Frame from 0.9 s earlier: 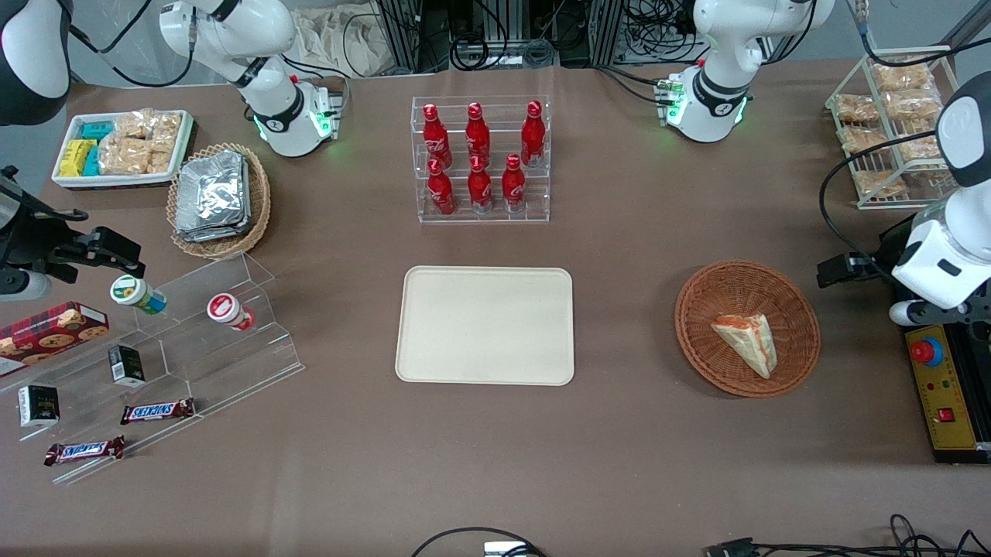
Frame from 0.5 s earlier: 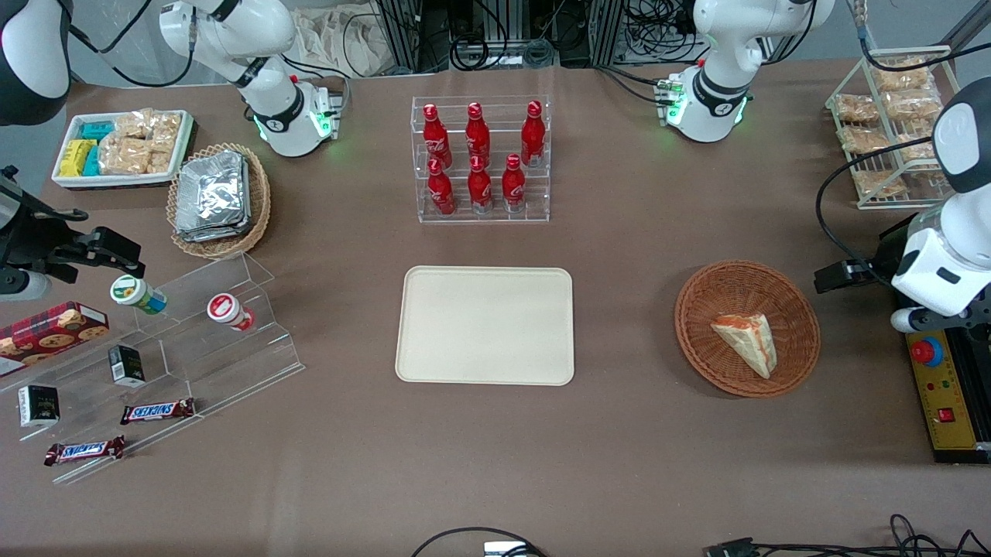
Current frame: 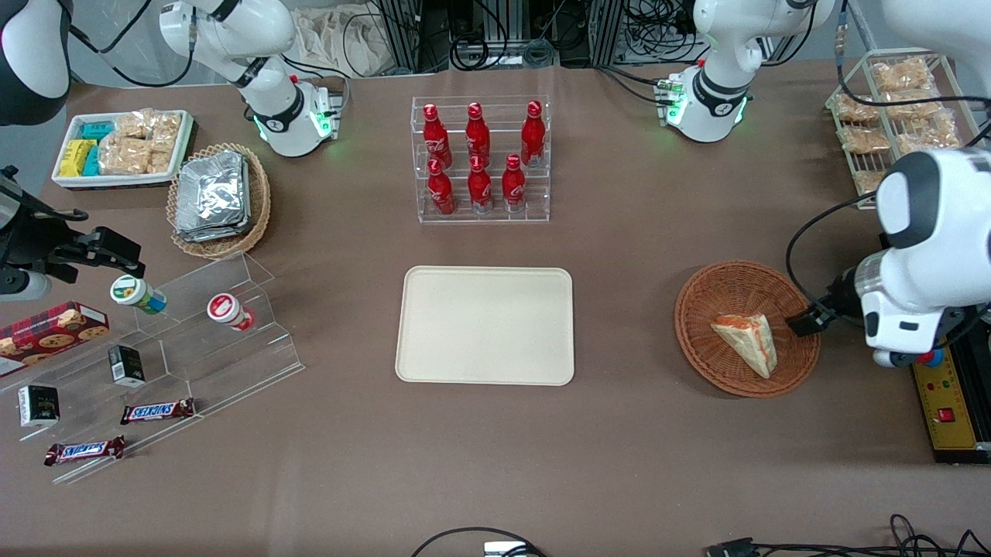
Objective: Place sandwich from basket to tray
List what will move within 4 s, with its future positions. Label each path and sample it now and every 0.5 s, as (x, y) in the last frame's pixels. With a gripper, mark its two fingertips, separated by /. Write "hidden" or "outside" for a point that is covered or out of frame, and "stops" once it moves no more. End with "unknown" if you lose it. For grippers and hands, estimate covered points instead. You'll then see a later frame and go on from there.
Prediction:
wrapped triangular sandwich: (748, 340) (748, 340) (748, 340) (751, 339) (753, 328) (647, 314) (550, 341) (547, 345) (545, 348)
right gripper: (787, 319)/(796, 336) (762, 333)/(772, 348) (750, 334)/(761, 350) (746, 332)/(756, 348) (752, 319)/(763, 337) (646, 306)/(655, 322) (542, 340)/(559, 343) (541, 335)/(561, 339) (540, 331)/(562, 336)

